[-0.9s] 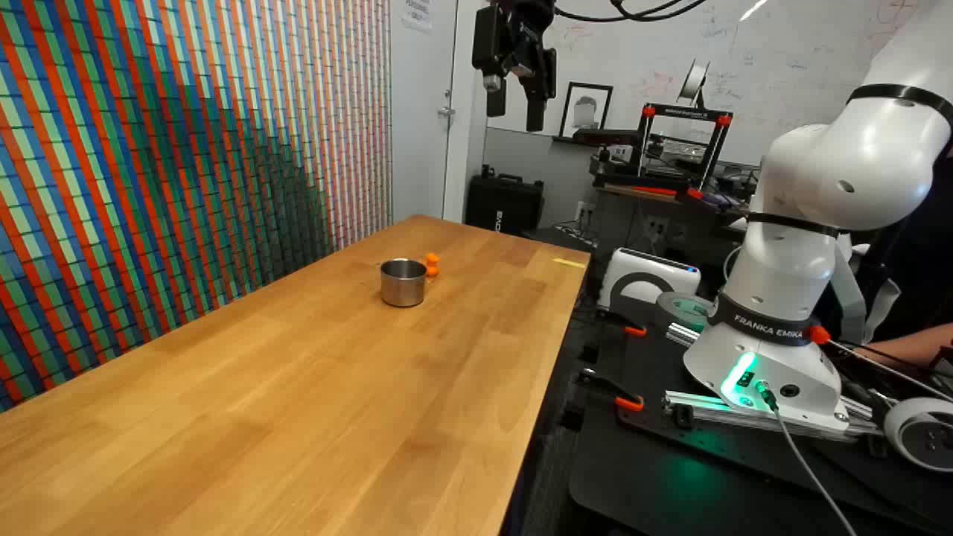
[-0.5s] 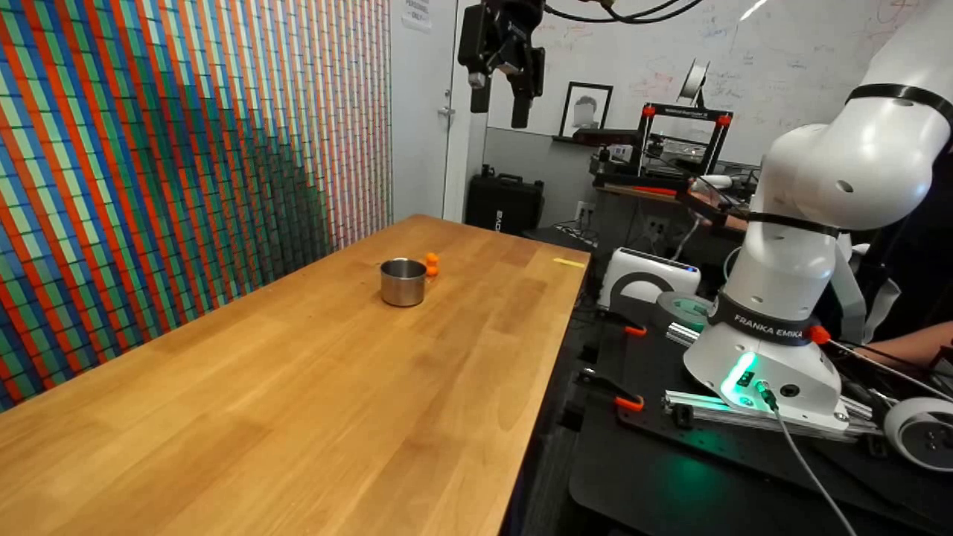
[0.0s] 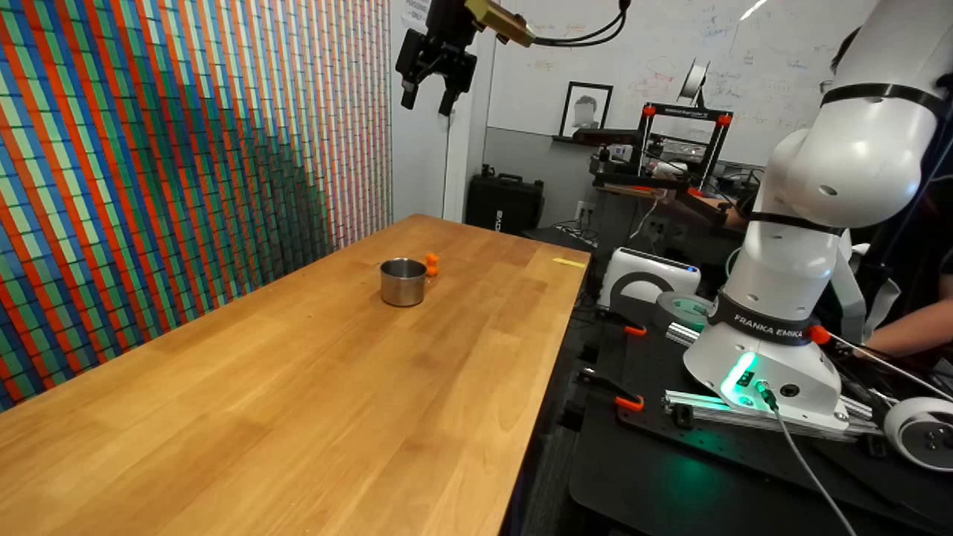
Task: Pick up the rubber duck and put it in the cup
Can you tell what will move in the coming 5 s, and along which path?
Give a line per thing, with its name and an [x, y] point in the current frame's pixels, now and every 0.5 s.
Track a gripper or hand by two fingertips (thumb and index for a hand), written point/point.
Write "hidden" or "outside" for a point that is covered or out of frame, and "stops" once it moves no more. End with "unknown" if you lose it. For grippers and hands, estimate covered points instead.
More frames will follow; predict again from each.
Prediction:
operator's hand: [666, 192]/[655, 197] [645, 213]/[634, 219] [631, 236]/[620, 241] [619, 256]/[609, 260] [614, 261]/[604, 265] [618, 253]/[607, 257] [627, 238]/[616, 244] [634, 245]/[622, 250] [634, 256]/[624, 259] stops
gripper: [443, 115]/[408, 109] [425, 151]/[399, 156] [431, 199]/[409, 209] [438, 232]/[418, 245] [439, 256]/[420, 271] [429, 269]/[417, 278] [422, 262]/[422, 262] [429, 245]/[416, 252] [443, 242]/[416, 253] [444, 257]/[414, 268] [444, 268]/[429, 273]

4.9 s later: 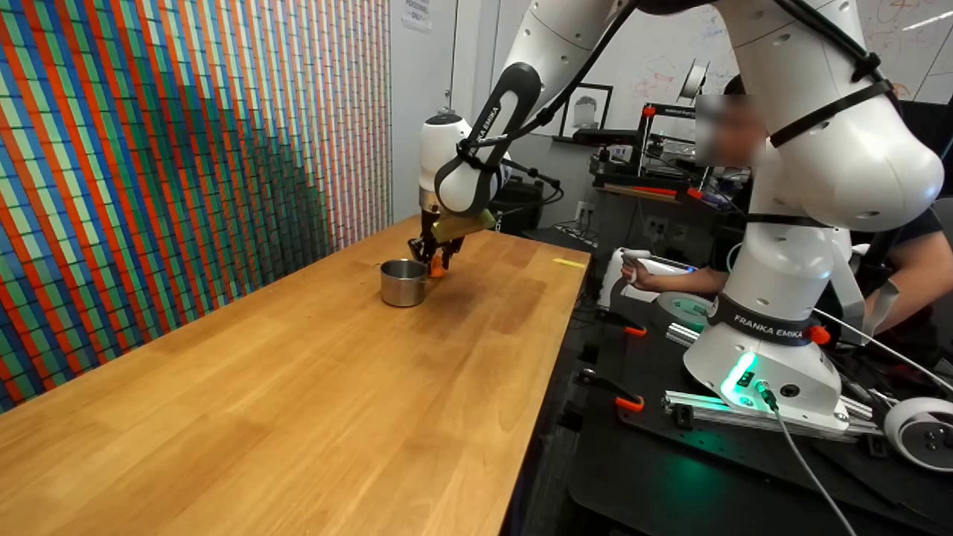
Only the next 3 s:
orange rubber duck: [436, 268] [426, 247] [413, 229] [403, 239] [414, 281] hidden hidden
operator's hand: [631, 262]/[622, 268] [641, 236]/[629, 242] [647, 222]/[633, 228] [643, 235]/[629, 243] [641, 231]/[628, 237] [665, 195]/[652, 201] [700, 177]/[688, 183]
gripper: [444, 267]/[427, 273] [442, 264]/[429, 269] [417, 225]/[402, 228] [400, 229]/[383, 231] [419, 248]/[385, 255] [421, 216]/[386, 224] [424, 157]/[392, 160]

